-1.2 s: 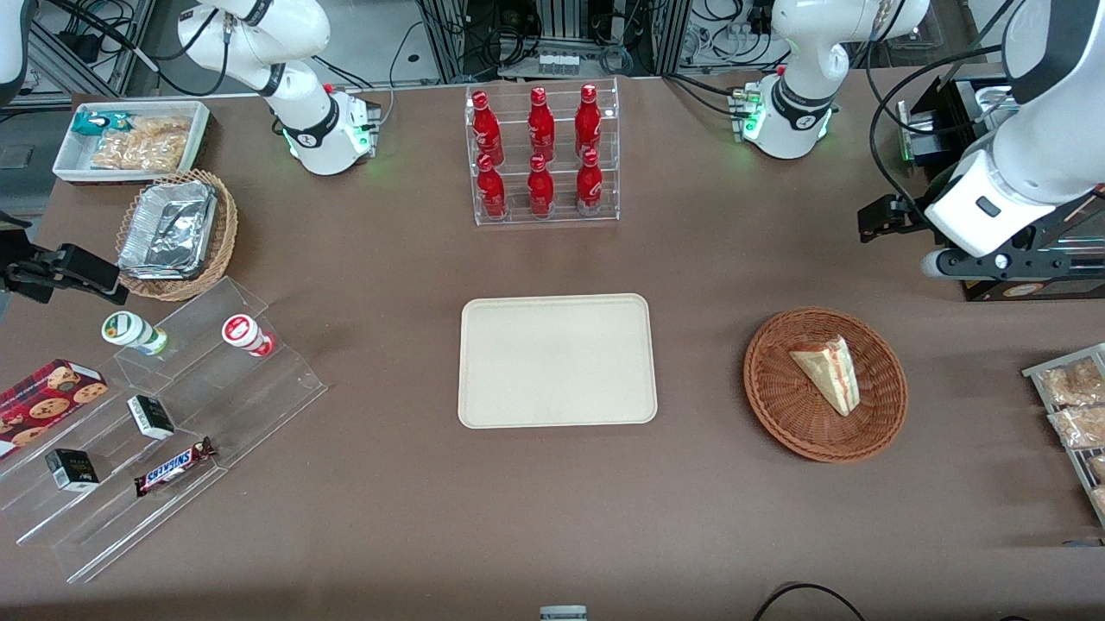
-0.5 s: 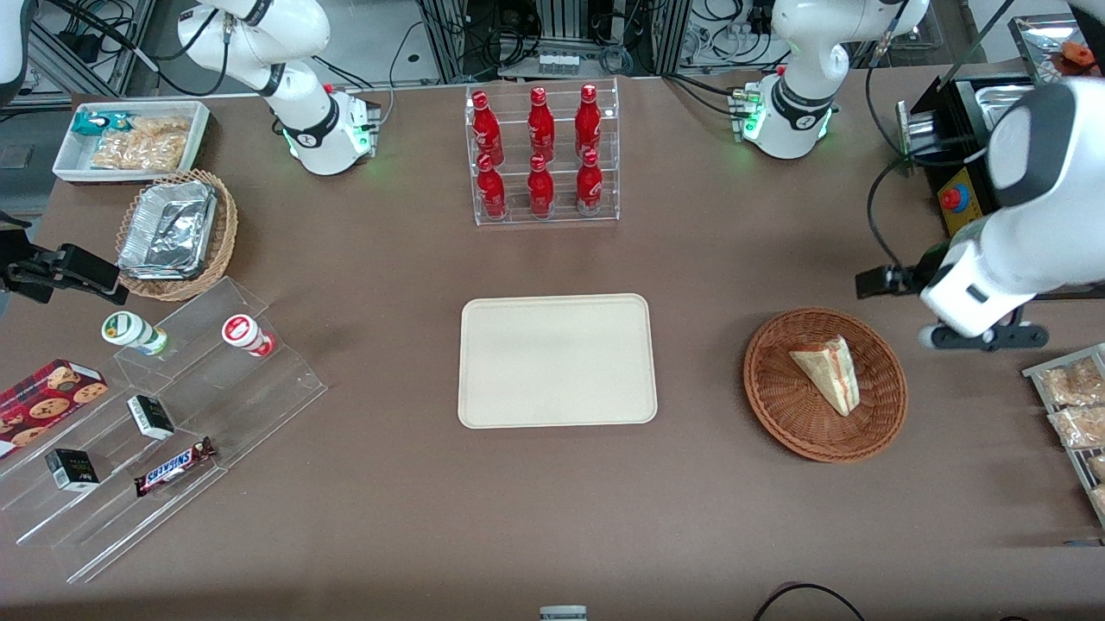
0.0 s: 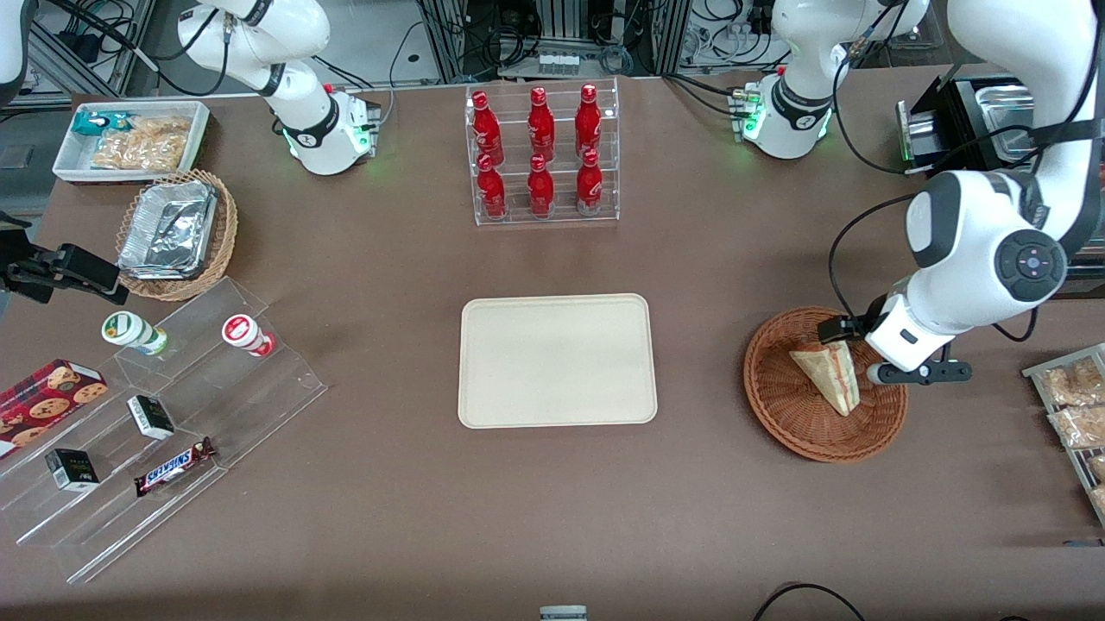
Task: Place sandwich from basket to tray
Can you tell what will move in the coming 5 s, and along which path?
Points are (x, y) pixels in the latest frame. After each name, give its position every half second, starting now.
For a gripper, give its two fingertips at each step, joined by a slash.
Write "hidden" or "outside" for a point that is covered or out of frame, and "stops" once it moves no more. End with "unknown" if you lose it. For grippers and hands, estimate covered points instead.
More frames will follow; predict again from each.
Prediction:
triangular sandwich: (831, 373) (831, 373) (830, 373) (826, 379) (780, 374) (665, 374) (583, 360) (558, 359) stops
gripper: (825, 339)/(878, 337) (819, 362)/(861, 344) (812, 372)/(845, 348) (818, 370)/(831, 359) (779, 358)/(787, 355) (657, 348)/(665, 346) (573, 344)/(580, 343) (554, 342)/(565, 341) (538, 338)/(583, 332) (613, 338)/(665, 323) (678, 343)/(732, 333)

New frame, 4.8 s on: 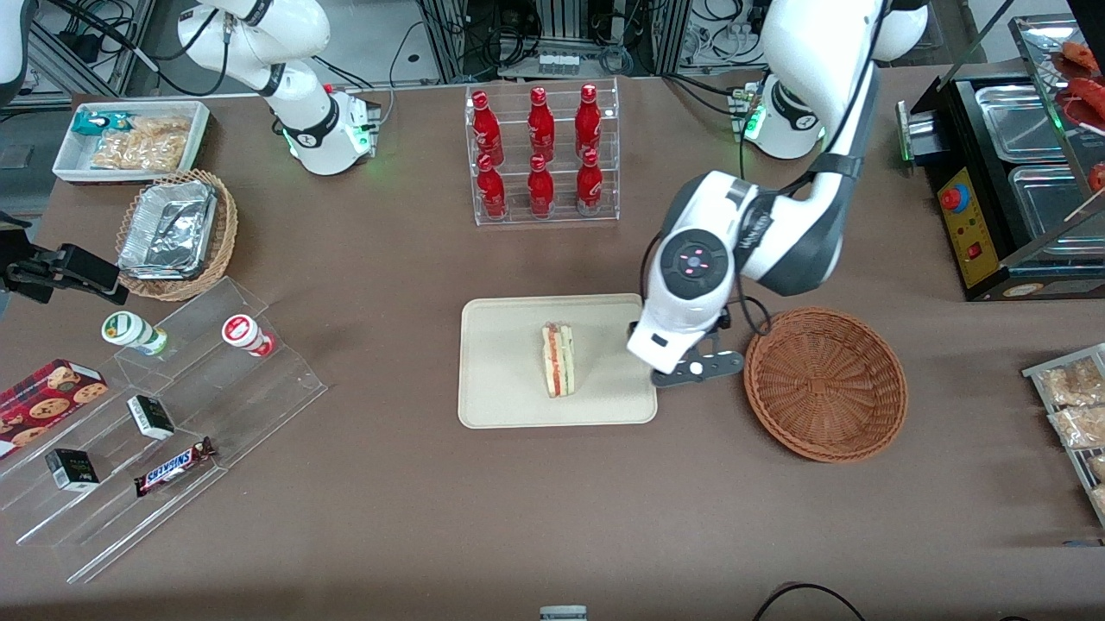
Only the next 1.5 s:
gripper: (650, 343)/(703, 331) (733, 335)/(791, 326) (834, 308)/(897, 300) (901, 266)/(971, 266)

